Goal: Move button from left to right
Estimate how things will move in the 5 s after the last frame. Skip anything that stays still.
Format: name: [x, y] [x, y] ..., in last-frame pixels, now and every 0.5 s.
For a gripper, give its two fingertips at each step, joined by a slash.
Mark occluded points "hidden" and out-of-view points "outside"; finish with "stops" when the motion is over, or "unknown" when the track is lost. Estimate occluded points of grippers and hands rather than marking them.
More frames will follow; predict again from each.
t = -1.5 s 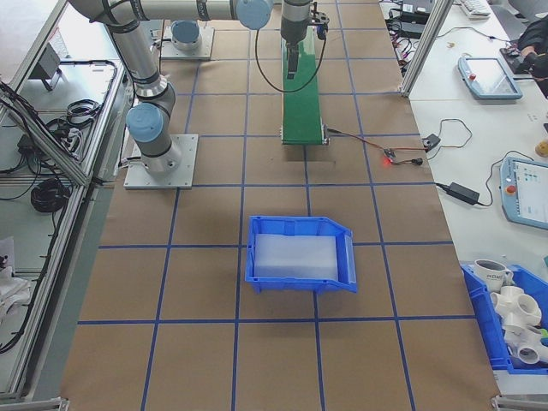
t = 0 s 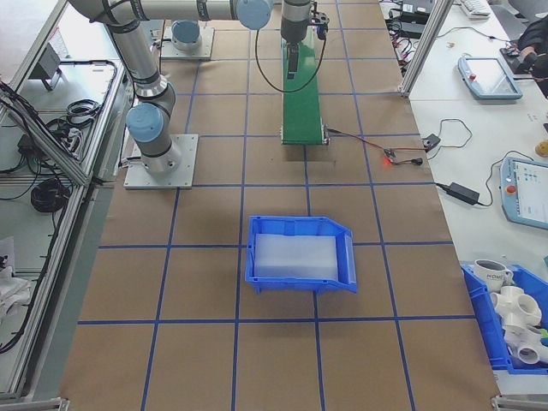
black robot gripper: [290, 79]/[291, 74] [290, 79]/[291, 74] [291, 83]/[292, 78] [294, 94]/[295, 88] [299, 107]/[299, 101] [298, 106]/[298, 100] [297, 105]/[297, 99] [298, 106]/[298, 100] [298, 106]/[298, 101] [302, 113]/[302, 108] [308, 128]/[310, 123]

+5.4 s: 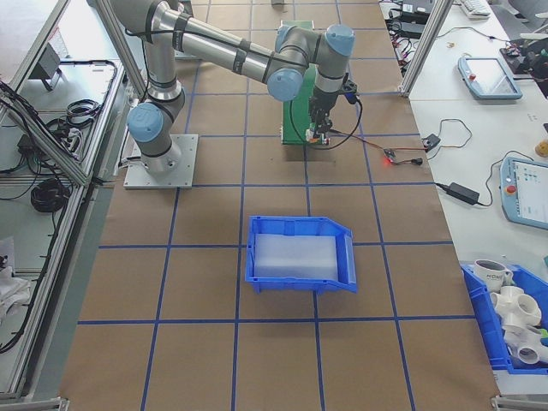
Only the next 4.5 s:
green push button with white base: [313, 135] [304, 173] [296, 211] [295, 230] [294, 249] [293, 261] stops
black robot gripper: [313, 140]/[316, 134] [302, 176]/[309, 175] [291, 211]/[302, 214] [287, 216]/[303, 220] [284, 220]/[304, 226] [284, 204]/[303, 209] [289, 150]/[302, 150] [294, 96]/[300, 90] [294, 74]/[296, 68] [290, 69]/[290, 64]

